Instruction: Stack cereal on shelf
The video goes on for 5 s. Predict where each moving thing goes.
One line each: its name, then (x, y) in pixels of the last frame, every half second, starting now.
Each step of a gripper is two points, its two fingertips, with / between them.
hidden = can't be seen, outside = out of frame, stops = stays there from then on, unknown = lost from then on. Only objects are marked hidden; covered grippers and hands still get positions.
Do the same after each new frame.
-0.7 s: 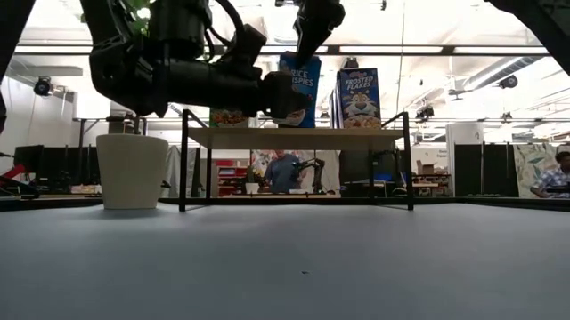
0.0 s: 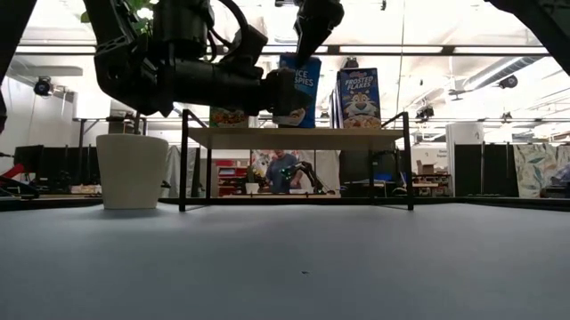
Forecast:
robot's left gripper: (295, 98)/(311, 98) (295, 99)/(311, 100) (291, 104)/(308, 106) (291, 107)/(307, 109) (291, 108)/(307, 109) (291, 110)/(307, 111) (291, 111)/(307, 112) (298, 95)/(314, 96) (298, 96)/(314, 97) (298, 98)/(314, 99) (298, 100)/(314, 102)
robot's right gripper: (299, 64)/(297, 65) (296, 60)/(295, 62) (301, 39)/(301, 41) (306, 43)/(305, 44) (310, 72)/(310, 72) (312, 76)/(312, 76) (300, 47)/(300, 47) (286, 58)/(286, 58) (285, 69)/(285, 69) (281, 72)/(281, 72) (287, 57)/(287, 57)

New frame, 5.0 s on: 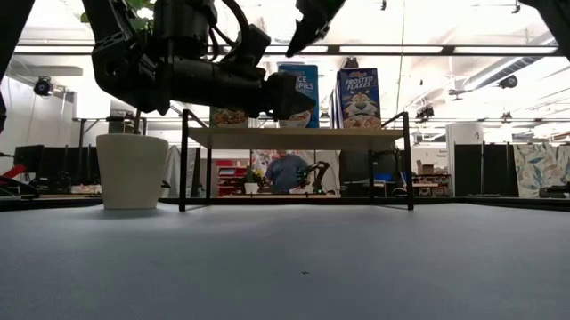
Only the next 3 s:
robot's left gripper: (298, 100)/(314, 102) (304, 72)/(319, 75) outside (205, 9)/outside (157, 14)/(150, 10) (139, 21)/(139, 20) (130, 36)/(130, 36)
robot's right gripper: (287, 57)/(287, 57) (291, 43)/(291, 43) (292, 32)/(292, 32) (308, 3)/(308, 3) (350, 22)/(350, 22) (380, 26)/(380, 26) (388, 25)/(388, 25)

